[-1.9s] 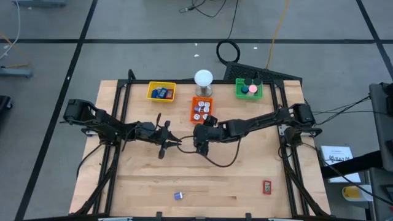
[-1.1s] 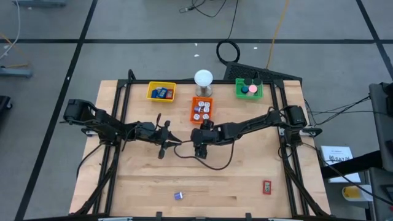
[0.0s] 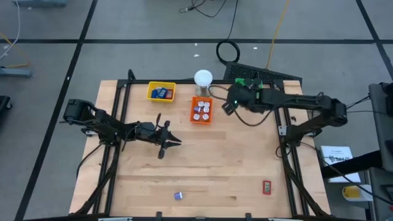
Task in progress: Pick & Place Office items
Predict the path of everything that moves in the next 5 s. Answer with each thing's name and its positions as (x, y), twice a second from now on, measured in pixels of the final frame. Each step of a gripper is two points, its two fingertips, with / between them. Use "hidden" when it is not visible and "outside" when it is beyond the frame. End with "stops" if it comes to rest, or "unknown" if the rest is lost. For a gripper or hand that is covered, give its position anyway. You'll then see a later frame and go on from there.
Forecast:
purple and white cylinder: (178, 196) (178, 196) (178, 196) (178, 196) (178, 196) (178, 196) (178, 196) (178, 196) (178, 196) (179, 192) (181, 182)
robot's left gripper: (182, 142)/(181, 144) (182, 142)/(181, 144) (182, 141)/(182, 143) (182, 141)/(182, 143) (182, 141)/(182, 143) (182, 141)/(182, 143) (180, 144)/(180, 146) (178, 161)/(178, 163) (174, 183)/(173, 190) (179, 189)/(177, 205) (182, 188)/(181, 195)
robot's right gripper: (229, 96)/(235, 91) (236, 88)/(242, 84) (236, 87)/(242, 82) (236, 86)/(243, 82) (235, 87)/(242, 83) (237, 85)/(244, 81) (231, 95)/(233, 93) (216, 128)/(216, 127) (212, 134)/(213, 134) (212, 135)/(212, 135) (212, 137)/(212, 137)

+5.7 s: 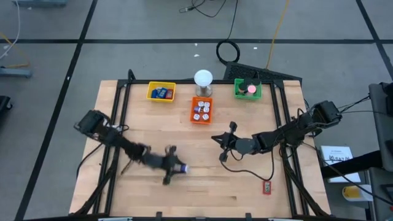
purple and white cylinder: (184, 168) (188, 145) (189, 139) (193, 138) (194, 136) hidden hidden hidden hidden (201, 114) (201, 114)
robot's left gripper: (187, 168)/(186, 174) (190, 144)/(189, 149) (190, 139)/(188, 143) (194, 137)/(193, 141) (195, 133)/(192, 139) (190, 117)/(189, 126) (188, 117)/(188, 123) (188, 117)/(188, 121) (188, 117)/(188, 121) (188, 130)/(188, 134) (184, 154)/(184, 154)
robot's right gripper: (211, 137)/(211, 136) (200, 143)/(201, 137) (192, 144)/(190, 134) (192, 141)/(189, 134) (192, 134)/(190, 129) (198, 110)/(198, 105) (200, 114)/(201, 109) (200, 116)/(201, 110) (200, 114)/(201, 108) (207, 126)/(207, 125) (233, 160)/(234, 160)

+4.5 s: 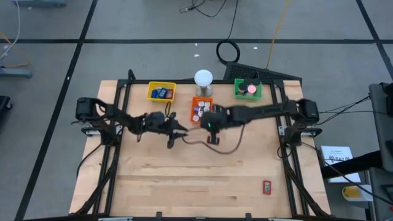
small red box: (267, 187) hidden hidden hidden hidden hidden (230, 178) hidden hidden hidden (185, 142)
robot's left gripper: (188, 130)/(188, 134) (184, 154)/(184, 154) (183, 158)/(183, 159) (183, 158)/(183, 159) (183, 157)/(183, 158) (181, 148)/(181, 149) (172, 142)/(172, 143) (171, 141)/(171, 142) (171, 141)/(171, 142) (171, 144)/(170, 144) (177, 144)/(177, 144)
robot's right gripper: (207, 126)/(207, 125) (233, 160)/(234, 160) (260, 183)/(262, 182) (262, 192)/(271, 189) (265, 192)/(273, 190) (260, 187)/(265, 185) (235, 175)/(239, 171) (202, 160)/(204, 154) (191, 147)/(192, 141) (190, 148)/(192, 139) (197, 146)/(197, 146)

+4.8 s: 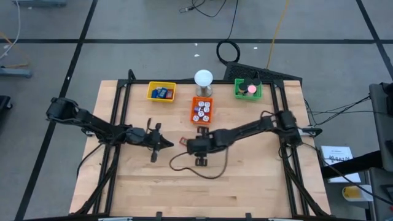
small red box: (185, 142) (185, 142) (185, 142) (183, 138) (178, 129) (165, 108) (163, 93) stops
robot's left gripper: (174, 145)/(174, 146) (179, 142)/(179, 145) (187, 138)/(186, 147) (189, 139)/(187, 149) (187, 137)/(187, 142) (167, 109)/(169, 114) (160, 91)/(163, 94) (162, 91)/(166, 95) (168, 91)/(171, 96) (166, 105)/(166, 105) (159, 111)/(159, 111)
robot's right gripper: (194, 148)/(194, 143) (203, 147)/(203, 147) (217, 143)/(217, 143) (218, 145)/(218, 145) (218, 145)/(218, 145) (218, 143)/(218, 143) (215, 136)/(215, 136) (215, 136)/(215, 136) (217, 135)/(217, 135) (234, 123)/(234, 123) (245, 116)/(245, 116)

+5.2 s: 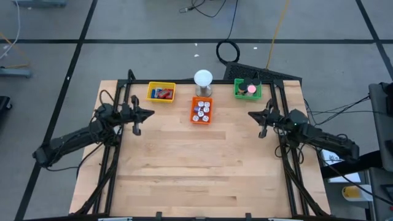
robot's right gripper: (247, 115)/(247, 115) (248, 114)/(248, 114) (249, 111)/(249, 111) (250, 109)/(250, 109) stops

